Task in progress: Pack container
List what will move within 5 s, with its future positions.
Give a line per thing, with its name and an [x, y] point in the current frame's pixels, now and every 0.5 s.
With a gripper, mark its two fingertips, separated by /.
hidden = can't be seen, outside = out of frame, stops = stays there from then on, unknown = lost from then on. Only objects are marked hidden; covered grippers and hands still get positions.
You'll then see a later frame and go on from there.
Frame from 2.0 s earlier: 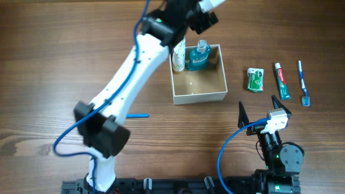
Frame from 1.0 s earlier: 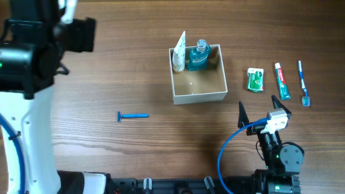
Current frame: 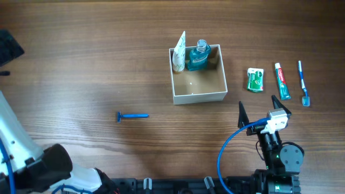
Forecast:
robot's right gripper: [242, 102]/[272, 96] [242, 102]/[272, 96] [243, 100]/[274, 94] [255, 95]/[291, 91] [273, 76]/[317, 72] [246, 56]/[275, 48] [242, 72]/[267, 74] [240, 75]/[264, 79] [244, 75]/[268, 78] [243, 83]/[266, 86] [244, 81]/[264, 84]

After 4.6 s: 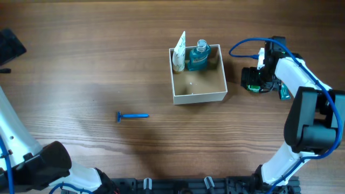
green soap packet: [255, 80] [255, 80] [255, 80] [254, 78] [256, 61] [259, 42] [241, 56] [222, 68] [211, 74] [209, 74] [203, 75]
robot's right gripper: [243, 83]/[266, 86] [244, 81]/[264, 84] [246, 82]/[263, 85] [250, 81]/[260, 82] [249, 61]/[259, 64] [256, 45]/[268, 47] [225, 68]/[238, 69] [212, 70]/[223, 72] [204, 73]/[215, 77] [204, 70]/[213, 77] [197, 71]/[206, 79]

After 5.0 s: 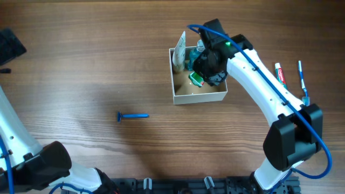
green soap packet: [203, 75] [202, 75] [199, 78] [197, 80] stops
robot's right gripper: [197, 71]/[206, 79] [197, 70]/[205, 79] [193, 61]/[207, 79] [199, 55]/[213, 75] [218, 45]/[234, 68] [257, 66]/[291, 73] [260, 73]/[290, 74] [263, 80]/[289, 81] [261, 80]/[285, 78] [269, 81]/[293, 78] [268, 82]/[291, 79]

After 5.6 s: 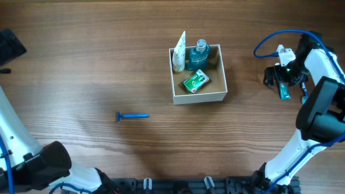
teal and red toothpaste tube: [282, 81] [282, 81] [278, 82] [277, 77] [268, 59] [241, 56] [215, 57] [210, 56] [213, 67] [215, 78] [215, 78]
robot's right gripper: [265, 83]/[288, 80] [265, 84]/[286, 81] [272, 83]/[280, 82] [277, 78]/[279, 78] [268, 57]/[271, 58] [236, 55]/[239, 56] [212, 54]/[215, 55] [208, 53]/[211, 55] [207, 58]/[211, 63] [205, 54]/[216, 66] [260, 33]/[287, 49]

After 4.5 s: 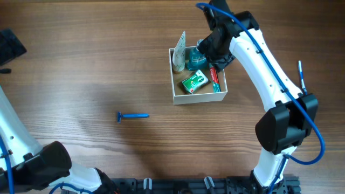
blue and white toothbrush: [303, 84] hidden [303, 84] [303, 84] [303, 84] [303, 84] [303, 84] [295, 75] [283, 61] [247, 56] [213, 63]
robot's right gripper: [205, 54]/[216, 66] [260, 33]/[287, 49] [289, 46]/[324, 48] [303, 63]/[331, 60] [292, 73]/[316, 69] [289, 75]/[312, 72] [286, 80]/[308, 77] [297, 78]/[298, 78] [287, 64]/[288, 64] [246, 41]/[247, 42] [215, 54]/[215, 55]

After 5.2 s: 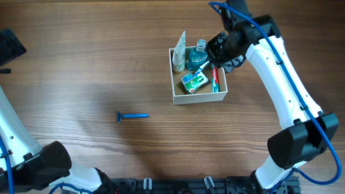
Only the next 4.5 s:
blue and white toothbrush: [204, 66] [200, 82] stops
robot's left gripper: outside/[14, 49] outside/[14, 49] outside/[14, 49] outside/[14, 49] outside/[14, 49] outside/[14, 49] outside/[16, 48] [40, 67]/[63, 46] [87, 64]/[116, 50] [106, 78]/[123, 49]
robot's right gripper: [211, 60]/[212, 62] [208, 64]/[214, 74] [233, 42]/[247, 60] [311, 53]/[335, 78] [340, 62]/outside [329, 62]/outside [331, 57]/outside stops

